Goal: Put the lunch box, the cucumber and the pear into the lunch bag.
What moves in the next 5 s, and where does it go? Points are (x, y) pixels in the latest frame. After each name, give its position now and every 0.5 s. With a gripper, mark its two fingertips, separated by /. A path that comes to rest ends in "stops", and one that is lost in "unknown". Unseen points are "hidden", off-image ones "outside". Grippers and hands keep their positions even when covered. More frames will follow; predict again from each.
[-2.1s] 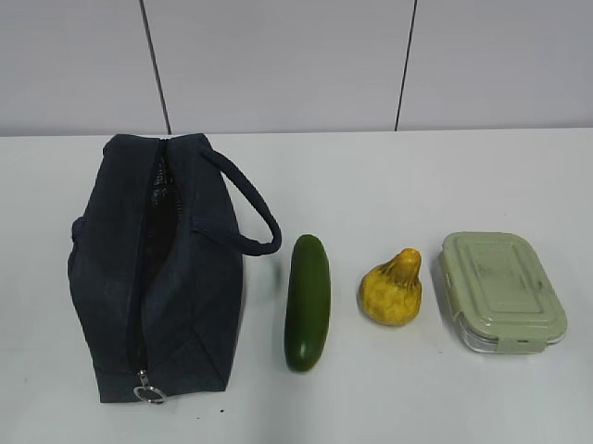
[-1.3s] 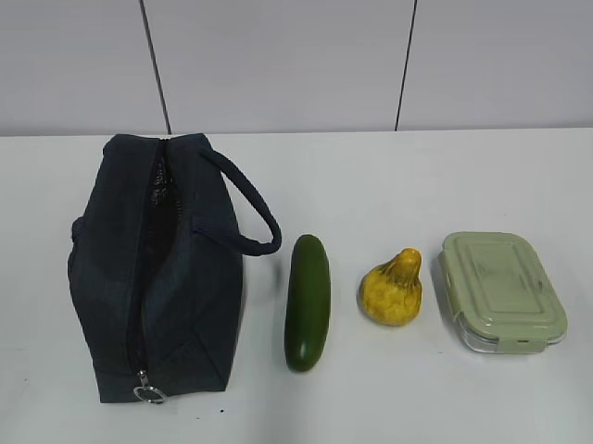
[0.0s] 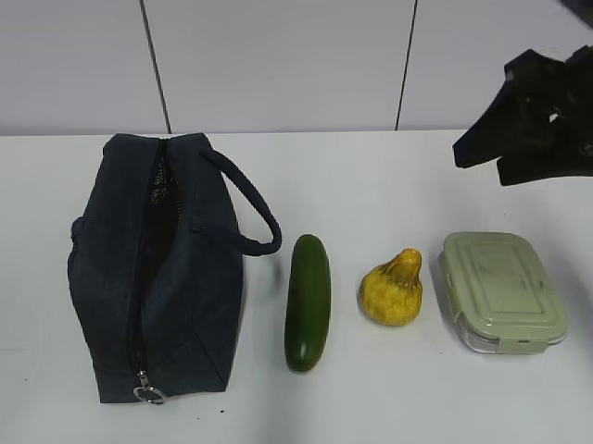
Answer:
robot's right gripper: (456, 156)/(494, 173) (526, 169)/(552, 195) (551, 226)/(581, 247) (555, 236)/(590, 258) (522, 258)/(555, 286) (536, 254)/(566, 281) (520, 265)/(544, 290) (517, 271)/(538, 292) (523, 282)/(543, 300) (520, 283)/(539, 302) (520, 282)/(534, 297)

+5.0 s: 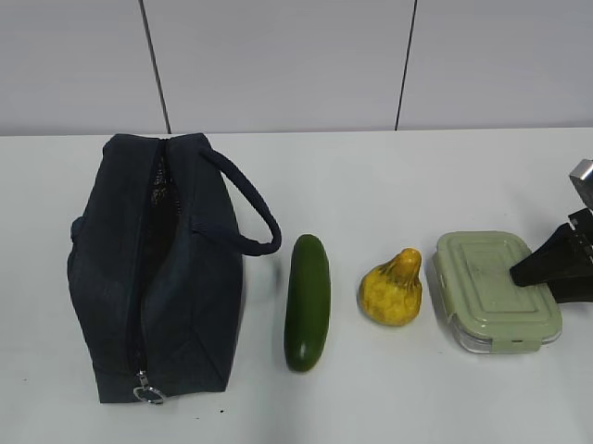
green-lidded lunch box: (498, 291) (498, 291) (496, 290) (495, 288) (495, 287) (494, 286) (494, 284) (492, 280) (495, 268) (490, 254) (484, 226)
robot's left gripper: outside outside outside outside outside (52, 265)/(85, 260) (90, 290)/(104, 288) (100, 291)/(100, 291) stops
robot's right gripper: (520, 282)/(534, 297) (520, 282)/(534, 296) (520, 281)/(533, 296) (519, 280)/(533, 294) (517, 275)/(530, 290) (517, 274)/(530, 289) (515, 271)/(528, 287) (514, 269)/(527, 284) (516, 256)/(530, 272) (514, 246)/(528, 263) (507, 223)/(519, 243)

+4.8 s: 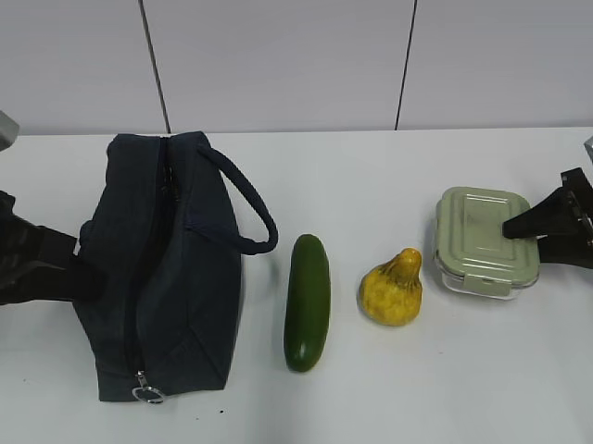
dark blue lunch bag: (162, 267) (162, 266) (162, 265) (162, 265) (162, 265) (162, 264) (164, 263) (170, 260) (174, 260) stops
green-lidded lunch box: (486, 242) (481, 208) (440, 178) (345, 138) (250, 99) (151, 83) (148, 115) (181, 191) (197, 218) (200, 232) (188, 249)
robot's right gripper: (509, 230)/(522, 249) (507, 197)/(518, 218) (466, 170)/(475, 192) (391, 106)/(402, 128) (299, 62)/(312, 89) (186, 66)/(205, 95) (186, 99)/(203, 126) (207, 181)/(228, 197) (239, 207)/(262, 213) (195, 221)/(223, 222) (193, 233)/(228, 230)

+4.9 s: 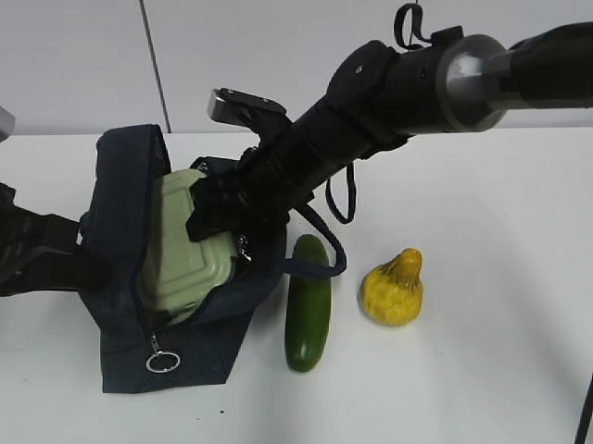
green-lidded lunch box: (188, 247) (185, 257) (182, 270) stops
yellow pear: (391, 290) (391, 290) (391, 290) (391, 290) (391, 290) (391, 290) (386, 290) (384, 289) (385, 289) (380, 259) (307, 173)
robot's left gripper: (105, 278)/(105, 278) (105, 279)/(106, 279) (105, 279)/(106, 279) (106, 283)/(106, 283) (107, 286)/(107, 285) (107, 286)/(107, 286) (107, 286)/(107, 286) (107, 287)/(107, 287) (107, 290)/(107, 290) stops
robot's right gripper: (192, 232)/(225, 229) (190, 221)/(225, 212) (292, 126)/(321, 108) (350, 174)/(378, 155) (415, 247)/(444, 224) (398, 277)/(425, 255) (388, 280)/(414, 261) (380, 274)/(403, 257) (376, 275)/(401, 257) (375, 261)/(391, 250) (327, 149)/(344, 141)

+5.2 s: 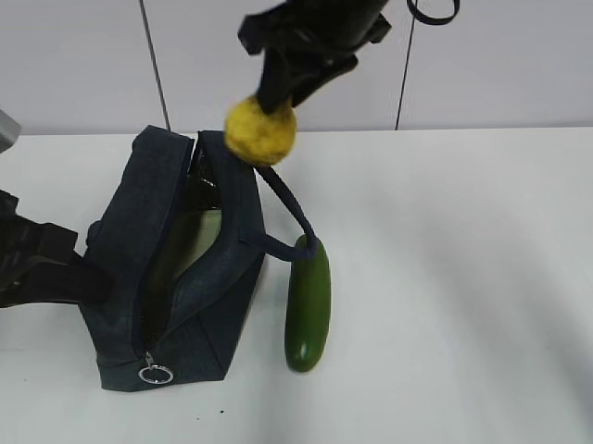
green cucumber: (308, 302) (308, 302) (308, 302) (308, 302) (308, 302) (308, 302) (308, 302) (308, 302) (323, 301) (339, 299) (347, 296)
yellow pear: (261, 127) (199, 168) (194, 190) (190, 212) (189, 216) stops
robot's left gripper: (108, 292)/(108, 292) (109, 279)/(110, 279) (110, 274)/(110, 274) (110, 273)/(110, 273) (110, 273)/(110, 273) (110, 273)/(110, 273) (110, 273)/(110, 273) (111, 276)/(111, 276) stops
robot's right gripper: (263, 100)/(282, 97) (211, 140)/(229, 141) (191, 148)/(223, 148) (257, 80)/(288, 75) (322, 118)/(353, 109) (369, 270)/(401, 260) (323, 262)/(370, 253) (296, 284)/(346, 276) (307, 302)/(354, 290) (333, 311)/(376, 295) (334, 312)/(376, 295)

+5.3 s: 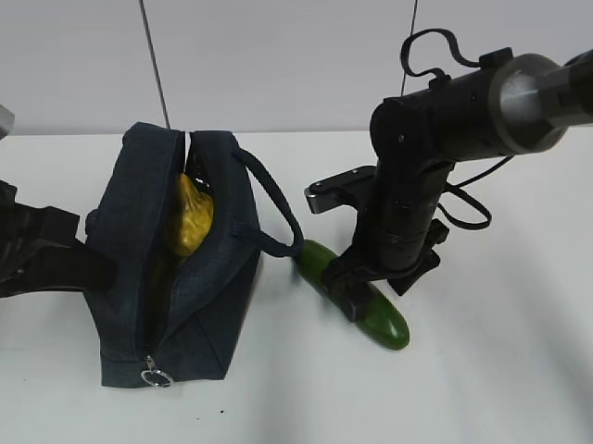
dark blue lunch bag: (172, 254) (172, 254) (172, 254) (172, 254) (172, 254) (172, 254) (176, 251) (183, 245) stops
green cucumber: (352, 294) (355, 292) (355, 292) (355, 286) (355, 250) (316, 190) (233, 143) (193, 179) (203, 240) (207, 270) (207, 270)
robot's left gripper: (112, 278)/(112, 278) (112, 278)/(112, 278) (112, 278)/(112, 278) (112, 278)/(112, 278) (112, 278)/(112, 278) (112, 278)/(112, 278) (115, 274)/(115, 274) (130, 247)/(130, 247) (129, 244)/(129, 244) stops
robot's right gripper: (351, 314)/(391, 292) (358, 316)/(394, 295) (358, 317)/(393, 294) (356, 329)/(387, 305) (363, 324)/(388, 304) (344, 209)/(373, 193) (186, 159)/(220, 164) (183, 214)/(216, 219) (178, 225)/(223, 227) (206, 160)/(249, 158) (240, 164)/(277, 159)

